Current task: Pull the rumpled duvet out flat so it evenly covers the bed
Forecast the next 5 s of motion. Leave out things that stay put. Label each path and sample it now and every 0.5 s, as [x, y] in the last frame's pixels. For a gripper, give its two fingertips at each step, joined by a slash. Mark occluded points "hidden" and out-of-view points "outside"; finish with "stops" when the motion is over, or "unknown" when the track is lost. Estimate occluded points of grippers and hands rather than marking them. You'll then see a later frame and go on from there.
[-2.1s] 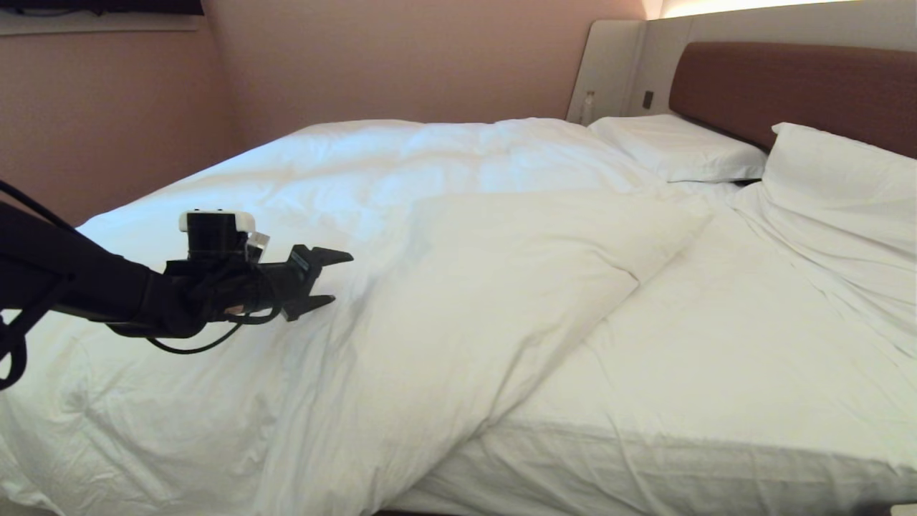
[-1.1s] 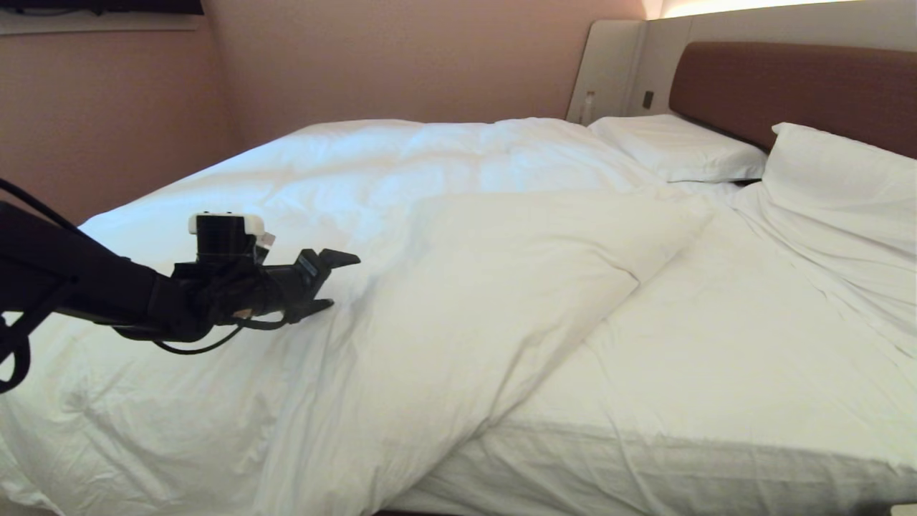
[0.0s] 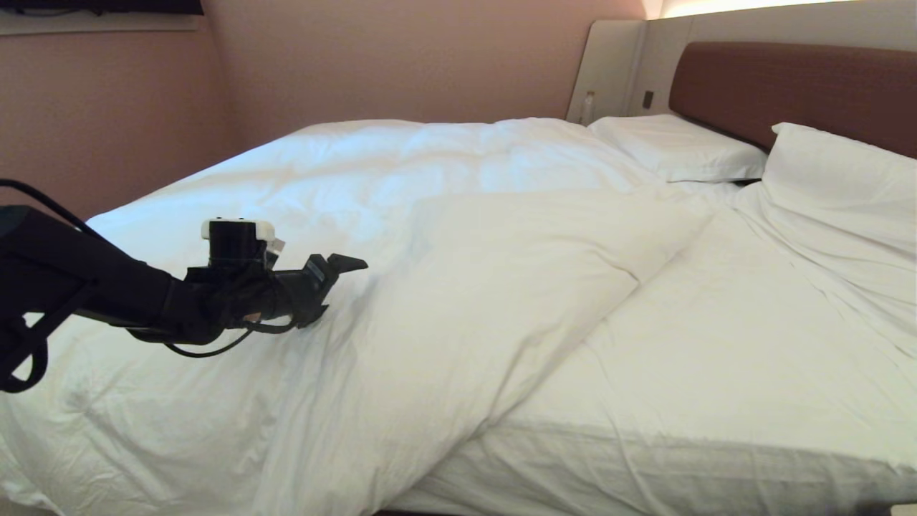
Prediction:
white duvet: [318, 307] [318, 307] [319, 307] [320, 307] [321, 308] [323, 309] [331, 313] [340, 317] [348, 321] stops
robot's left gripper: [340, 309]/[368, 267] [376, 315]/[405, 271] [403, 301]/[423, 249] [410, 303]/[429, 250] [424, 303]/[439, 261] [435, 287]/[437, 284] [497, 300]/[499, 296] [535, 371]/[538, 368] [548, 426]/[551, 424] [536, 442]/[564, 426] [506, 444]/[554, 421]

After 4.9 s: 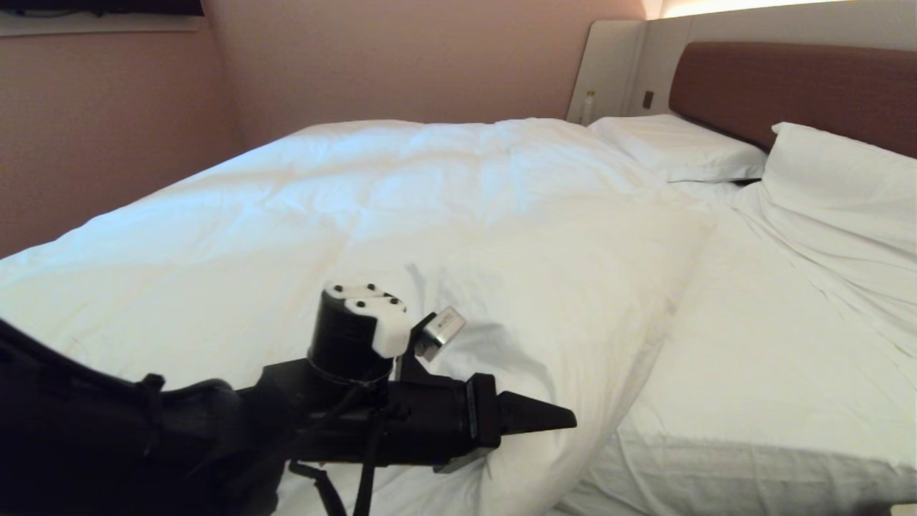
robot's left gripper: [526, 443]/[572, 422] [432, 418]/[473, 387] [385, 312]/[412, 263] [376, 268]/[386, 238] [359, 251]/[359, 249] [363, 275]/[369, 254] [368, 298]/[385, 271] [391, 302]/[407, 272] [415, 311]/[432, 281] [422, 311]/[431, 296] [455, 311]/[456, 310]

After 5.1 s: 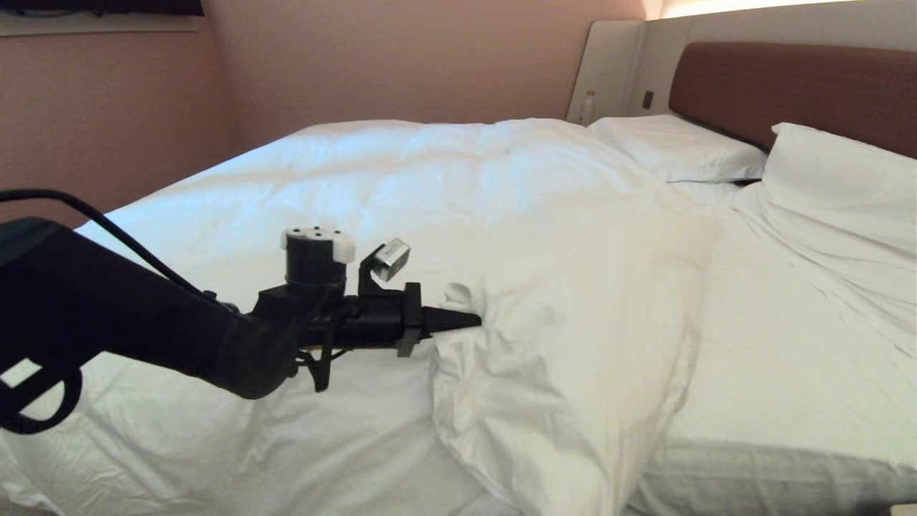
white duvet: [365, 328] [386, 332] [396, 335] [401, 335] [405, 336] [408, 337] [418, 339] [434, 342] stops
robot's left gripper: [478, 327]/[479, 326] [554, 395]/[556, 394] [639, 490]/[643, 491] outside outside [670, 468]/[771, 504] [604, 394]/[705, 420] [492, 375]/[531, 376] [323, 266]/[306, 197] [141, 268]/[107, 187] outside

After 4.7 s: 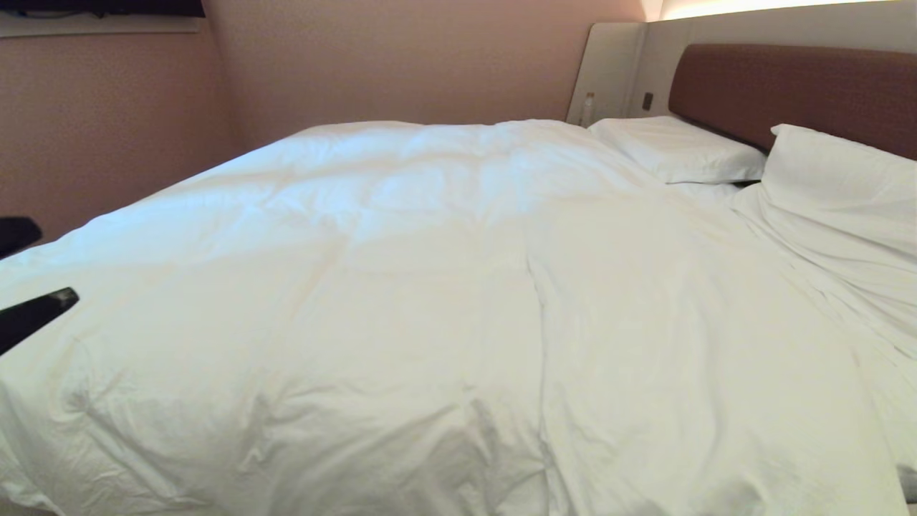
robot's left gripper: [70, 293]/[36, 225] outside outside outside outside outside outside outside outside stops

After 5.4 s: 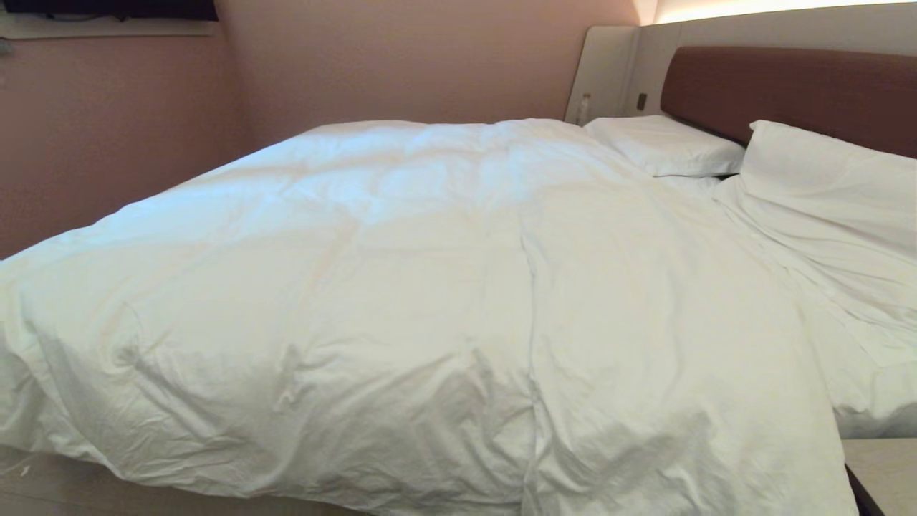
white duvet: [436, 328] [436, 328] [445, 329] [457, 330] stops
robot's right gripper: outside outside outside outside outside outside [886, 480]/[886, 480] [823, 444]/[824, 444] [846, 406]/[847, 406] [859, 425]/[859, 426] [898, 441]/[898, 441]

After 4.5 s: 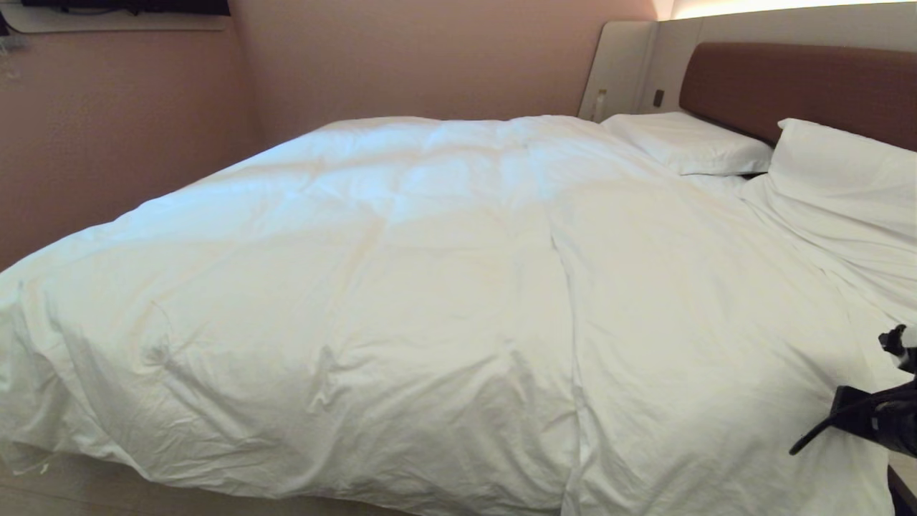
robot's right gripper: [861, 427]/[861, 428] [900, 443]/[901, 443] [911, 509]/[911, 510] outside outside [872, 501]/[872, 501] [868, 508]/[869, 508] [859, 511]/[860, 512] [859, 515]/[860, 515] outside outside

